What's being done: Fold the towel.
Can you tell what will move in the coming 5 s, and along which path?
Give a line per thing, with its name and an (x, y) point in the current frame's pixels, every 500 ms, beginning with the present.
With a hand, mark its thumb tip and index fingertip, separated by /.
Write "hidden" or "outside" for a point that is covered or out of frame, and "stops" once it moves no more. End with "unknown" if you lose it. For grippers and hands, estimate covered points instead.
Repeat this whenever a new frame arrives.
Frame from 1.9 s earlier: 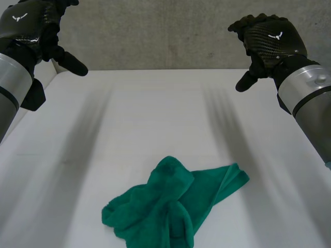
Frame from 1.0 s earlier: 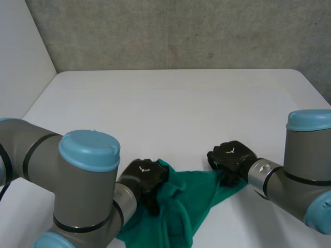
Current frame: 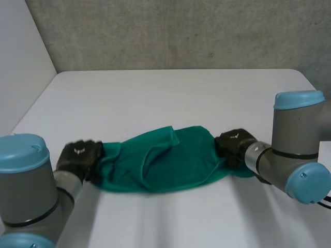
green towel: (164, 161) (161, 164) (161, 164) (159, 120) (157, 76) (164, 122) (164, 134) (158, 147) (176, 49) (161, 123) (155, 155)
left black-gloved robot hand: (97, 181)/(101, 148) (117, 159)/(136, 105) (155, 175)/(163, 163) (128, 138)/(136, 117) (102, 102)/(108, 70) (112, 138)/(122, 105) (111, 152)/(123, 119) (109, 178)/(122, 146) (90, 9)/(94, 1) (117, 150)/(127, 113) (123, 185)/(147, 147)
right black-gloved robot hand: (231, 165)/(217, 146) (232, 166)/(217, 144) (233, 166)/(218, 144) (229, 131)/(216, 106) (226, 96)/(215, 69) (218, 154)/(207, 124) (215, 154)/(204, 130) (227, 167)/(207, 143) outside (226, 163)/(210, 138) (224, 168)/(208, 142)

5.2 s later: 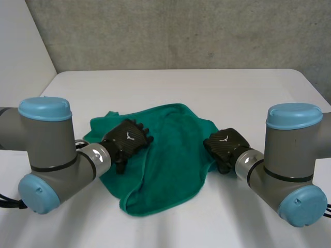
green towel: (154, 157) (154, 156) (154, 154) (155, 155) (157, 156) (157, 103) (157, 73) (157, 125) (156, 124) stops
left black-gloved robot hand: (120, 172)/(152, 139) (115, 171)/(143, 143) (110, 171)/(135, 147) (100, 177)/(123, 152) (82, 183)/(103, 154) (68, 107)/(78, 80) (64, 92)/(71, 58) (78, 153)/(87, 125) (73, 156)/(83, 128) (68, 159)/(79, 132) (78, 163)/(87, 137)
right black-gloved robot hand: (223, 172)/(206, 144) (224, 172)/(207, 145) (226, 172)/(209, 146) (232, 173)/(212, 148) (241, 174)/(217, 151) (237, 103)/(221, 77) (236, 96)/(224, 65) (231, 166)/(223, 143) (239, 162)/(230, 140) (246, 157)/(237, 137) (245, 158)/(236, 137)

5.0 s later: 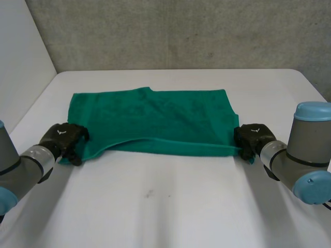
green towel: (155, 123) (151, 119) (152, 141) (151, 138) (148, 134) (148, 134) (148, 134) (160, 135) (176, 137) (169, 139) (163, 141)
left black-gloved robot hand: (78, 163)/(87, 137) (60, 139)/(66, 118) (57, 144)/(65, 122) (70, 125)/(78, 104) (77, 122)/(90, 89) (65, 121)/(78, 84) (62, 119)/(72, 82) (60, 122)/(68, 83) (72, 127)/(81, 86) (99, 126)/(111, 85) (124, 134)/(138, 94)
right black-gloved robot hand: (245, 158)/(236, 137) (251, 151)/(241, 129) (258, 160)/(239, 139) (234, 125)/(222, 106) (232, 120)/(220, 91) (237, 131)/(224, 95) (239, 150)/(227, 114) (259, 153)/(248, 122) (272, 141)/(261, 115) (233, 144)/(221, 111) (205, 151)/(193, 112)

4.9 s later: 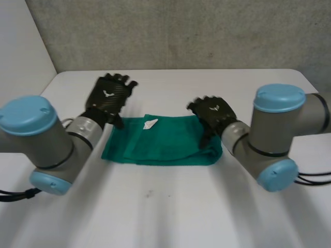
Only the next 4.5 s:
green towel: (163, 141) (163, 141) (161, 139) (160, 141) (159, 141) (153, 138) (155, 139) (175, 146) (170, 148) (173, 147)
left black-gloved robot hand: (121, 126)/(135, 84) (134, 167)/(151, 135) (127, 155)/(140, 129) (122, 150)/(136, 126) (121, 148)/(133, 123) (101, 156)/(112, 132) (94, 146)/(106, 117) (94, 137)/(107, 101) (128, 127)/(134, 81) (161, 158)/(167, 120)
right black-gloved robot hand: (202, 146)/(190, 107) (217, 170)/(205, 131) (217, 172)/(205, 133) (216, 171)/(203, 131) (216, 170)/(203, 130) (190, 172)/(179, 130) (206, 166)/(197, 142) (201, 127)/(182, 100) (186, 148)/(166, 109) (195, 152)/(187, 114)

